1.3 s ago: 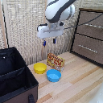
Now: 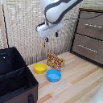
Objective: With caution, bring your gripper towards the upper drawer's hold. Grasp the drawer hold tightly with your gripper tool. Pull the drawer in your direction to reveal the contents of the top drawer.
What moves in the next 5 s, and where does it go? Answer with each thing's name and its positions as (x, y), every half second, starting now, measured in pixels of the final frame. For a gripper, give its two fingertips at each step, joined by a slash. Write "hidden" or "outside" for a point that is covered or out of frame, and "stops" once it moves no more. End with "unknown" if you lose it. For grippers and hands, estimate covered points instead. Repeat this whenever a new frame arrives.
gripper: (56, 37)/(48, 41) (59, 35)/(51, 41) (62, 35)/(55, 42) (64, 32)/(58, 40) (65, 28)/(60, 37) (72, 26)/(67, 34) (82, 23)/(77, 32) (88, 22)/(84, 31) (99, 22)/(95, 32) (101, 23)/(97, 33) (101, 25)/(99, 28)

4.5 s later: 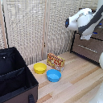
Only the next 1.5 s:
brown fabric drawer with metal handle: (94, 25) (94, 25) (90, 28) (86, 30)
gripper: (101, 23)/(97, 33) (101, 25)/(99, 28) (94, 28)/(94, 29) (84, 31)/(83, 33)

